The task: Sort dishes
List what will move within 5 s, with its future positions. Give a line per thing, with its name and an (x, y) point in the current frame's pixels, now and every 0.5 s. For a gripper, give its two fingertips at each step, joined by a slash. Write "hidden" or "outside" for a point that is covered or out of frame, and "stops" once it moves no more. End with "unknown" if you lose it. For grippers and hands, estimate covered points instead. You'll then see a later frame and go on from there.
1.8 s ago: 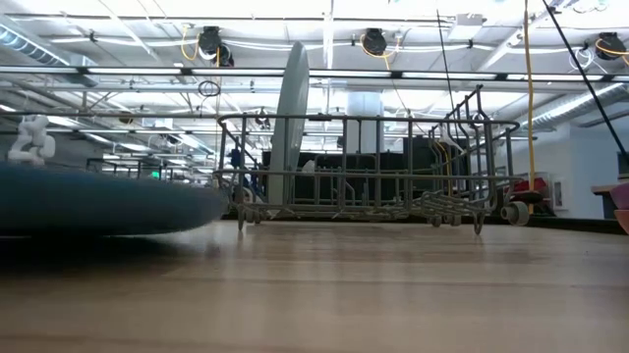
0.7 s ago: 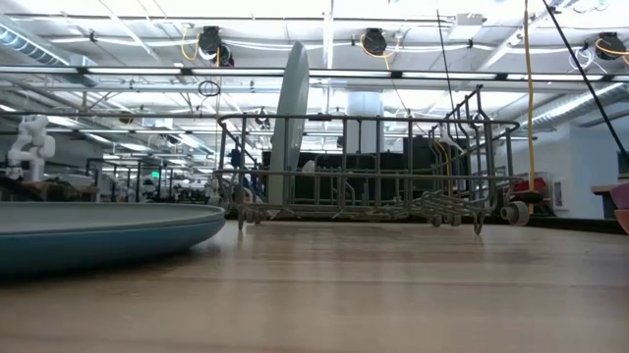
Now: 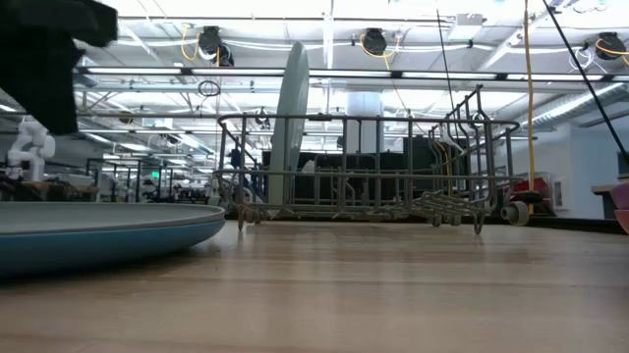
blue plate: (84, 241) (84, 241) (84, 241) (86, 241) (94, 241) (99, 241) (107, 244) (118, 248) (126, 249) stops
grey plate: (84, 225) (84, 225) (84, 225) (86, 207) (94, 206) (101, 213) (109, 213) (120, 212) (128, 212) stops
grey wire dish rack: (366, 169) (366, 169) (366, 169) (366, 169) (367, 169) (368, 169) (373, 169) (377, 169) stops
robot's left gripper: (65, 134)/(76, 133) (146, 157)/(150, 156) (150, 204)/(144, 205) (149, 215)/(138, 218) (138, 222)/(137, 223) (136, 207)/(136, 208) (151, 210)/(151, 210) (162, 215)/(162, 215) (167, 215)/(167, 215) stops
robot's right gripper: outside outside outside outside outside outside outside (311, 124)/(293, 119) (268, 142)/(251, 133) (261, 186)/(245, 173) (254, 231)/(239, 217)

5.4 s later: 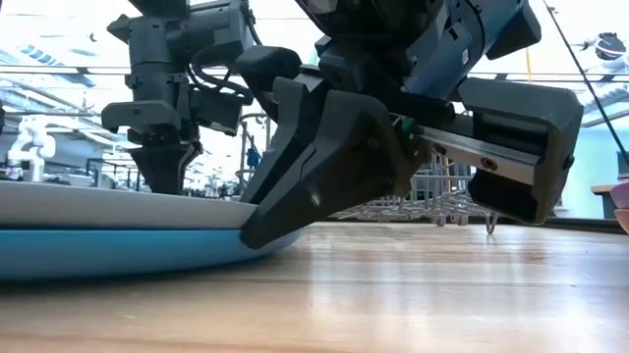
grey plate: (129, 211) (129, 219) (131, 223) (133, 216) (133, 209) (133, 201) (134, 154) (135, 99) (139, 62) (144, 37) (146, 32)
robot's left gripper: (175, 214)/(175, 214) (172, 214)/(172, 214) (173, 214)/(173, 214) (173, 214)/(173, 214) (173, 214)/(173, 214) (175, 214)/(175, 214) (204, 145)/(204, 144) (198, 7)/outside outside outside outside
robot's right gripper: (248, 223)/(244, 220) (258, 229)/(243, 216) (264, 229)/(249, 216) (241, 190)/(231, 183) (253, 214)/(244, 207) (241, 201)/(240, 201) (239, 194)/(239, 194) (218, 66)/(218, 66) outside outside outside

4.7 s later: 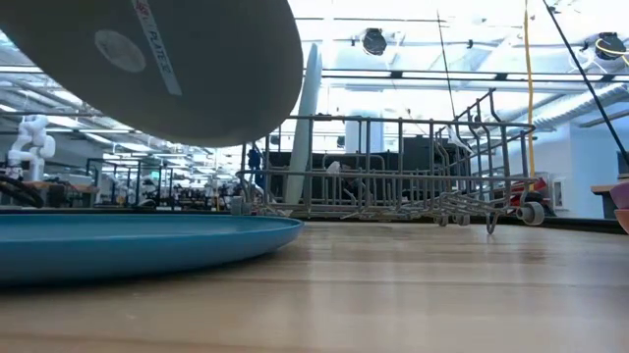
grey plate: (145, 27) (146, 36) (147, 44) (141, 51) (134, 55) (138, 55) (132, 64) (126, 81) (130, 51) (191, 0) (229, 0)
pale green plate: (304, 129) (304, 129) (304, 129) (304, 129) (304, 129) (306, 130) (311, 131) (319, 131) stops
grey wire dish rack: (384, 170) (384, 170) (384, 170) (384, 170) (385, 170) (387, 170) (392, 170) (401, 171) stops

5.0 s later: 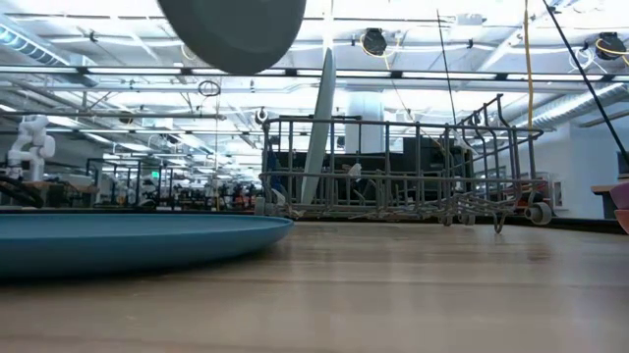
grey plate: (229, 0) (253, 0) (276, 29) (280, 53) (284, 76) (288, 98) (290, 111) (293, 124) (294, 131) (293, 127) (291, 123)
robot's left gripper: outside outside outside outside (291, 20)/(291, 20) (285, 8)/(285, 8) (279, 29)/(279, 29) (293, 49)/(293, 49) (290, 64)/(295, 57) (279, 18)/outside (269, 32)/(282, 15)

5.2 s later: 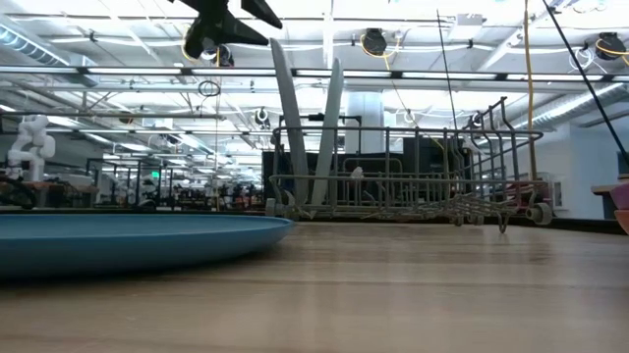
grey plate: (291, 122) (294, 121) (293, 124) (294, 119) (299, 129) (302, 134) (303, 134) (303, 133) (303, 133) (303, 133) (299, 129)
grey wire dish rack: (405, 174) (405, 174) (403, 174) (393, 176) stops
robot's left gripper: (268, 38)/(281, 23) (276, 40)/(288, 25) (281, 44)/(285, 39) (287, 35)/(287, 35) (292, 56)/(294, 54) (293, 69)/(295, 67) (292, 72)/(302, 61) (294, 69)/(304, 55) stops
robot's right gripper: outside outside outside outside outside outside outside outside (402, 82)/(397, 86) (400, 133)/(397, 135) (395, 149)/(395, 149)

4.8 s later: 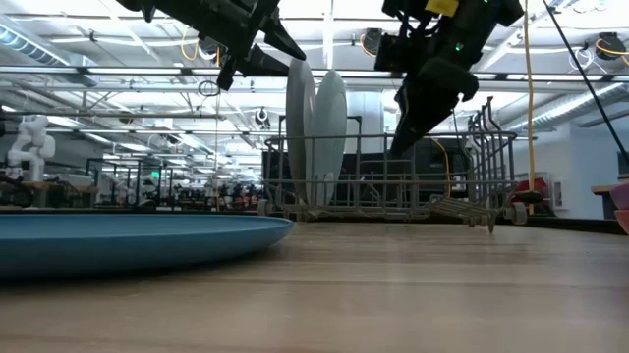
blue plate: (124, 243) (123, 244) (120, 245) (120, 245) (120, 245) (120, 245) (120, 245) (107, 247) (86, 249) stops
grey plate: (303, 133) (294, 124) (290, 120) (293, 125) (304, 122) (308, 119) (306, 116) (296, 113) (290, 110) (291, 112) (290, 93)
pale green plate: (326, 143) (313, 134) (313, 128) (324, 128) (346, 129) (353, 129) (348, 128) (327, 123) (307, 117) (306, 120) (313, 122)
grey wire dish rack: (391, 176) (392, 173) (400, 170) (414, 168) (435, 165) (442, 165) (441, 164) (426, 163) (406, 162) (402, 163) (411, 163)
robot's left gripper: (294, 68)/(304, 55) (301, 55)/(310, 38) (300, 54)/(310, 37) (292, 72)/(302, 58) (300, 89)/(305, 83) (305, 62)/(314, 44) (303, 62)/(316, 35) (308, 47)/(320, 17) (309, 40)/(320, 9) (310, 32)/(312, 26) outside
robot's right gripper: (394, 152)/(392, 152) (411, 147)/(411, 147) (426, 142)/(425, 142) (429, 127)/(421, 130) (431, 124)/(419, 128) (431, 123)/(420, 127) (433, 124)/(422, 128) (453, 128)/(451, 128) (443, 123)/(441, 123) (430, 121)/(429, 121) (430, 115)/(423, 116)

